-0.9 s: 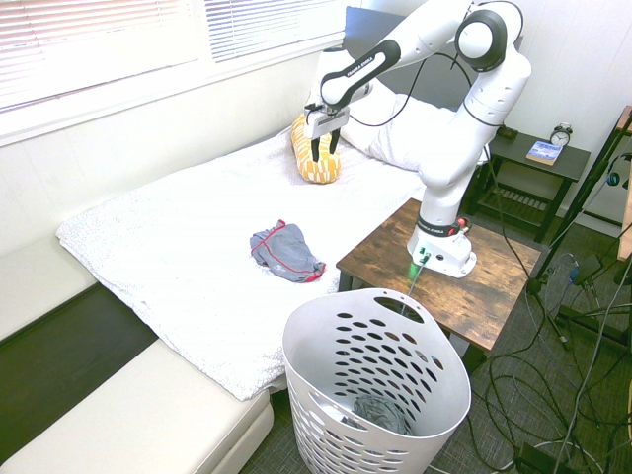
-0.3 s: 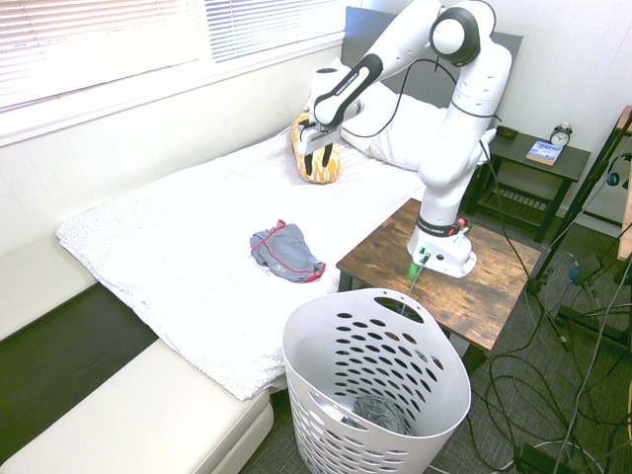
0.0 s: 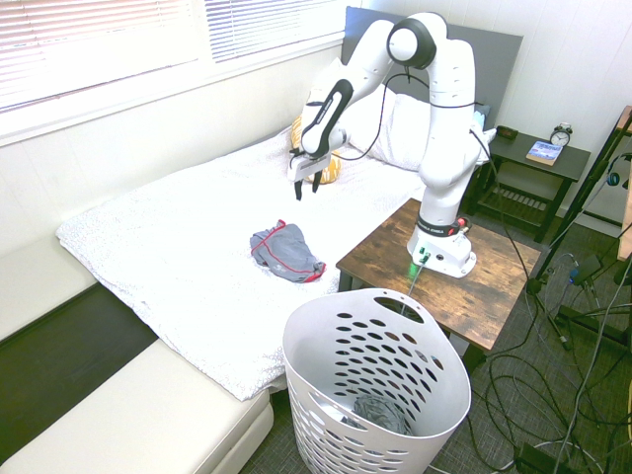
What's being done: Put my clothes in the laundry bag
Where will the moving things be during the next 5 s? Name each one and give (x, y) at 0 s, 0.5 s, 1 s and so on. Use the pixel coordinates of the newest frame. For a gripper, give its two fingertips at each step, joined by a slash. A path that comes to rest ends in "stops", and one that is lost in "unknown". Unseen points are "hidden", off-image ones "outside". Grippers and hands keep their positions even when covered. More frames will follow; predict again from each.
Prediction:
gray garment with red trim: (286, 253) (286, 253) (286, 253) (286, 254) (286, 255) (288, 255) (288, 256) (292, 238) (297, 218) (294, 206) (290, 193)
robot gripper with black fingers: (299, 200)/(314, 193) (283, 231)/(299, 223) (275, 246)/(289, 237) (276, 249)/(291, 239) (278, 253)/(293, 242) (284, 251)/(294, 242) (290, 248)/(295, 243) (294, 218)/(298, 214) (298, 184)/(301, 181) (294, 164)/(295, 161) (290, 145)/(288, 142)

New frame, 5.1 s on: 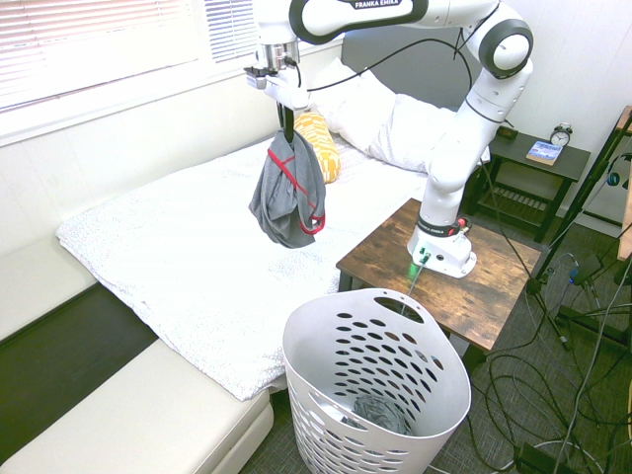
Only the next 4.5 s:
gray garment with red trim: (289, 192) (273, 232) (305, 251) (330, 275) (350, 299) (359, 324) (363, 411) stops
robot gripper with black fingers: (289, 142)/(287, 139) (283, 179)/(277, 176) (312, 189)/(304, 189) (340, 222)/(333, 223) (364, 260)/(358, 264) (367, 284)/(361, 286) (367, 291)/(358, 297) (329, 264)/(318, 272) (272, 216)/(263, 215) (255, 199)/(253, 199)

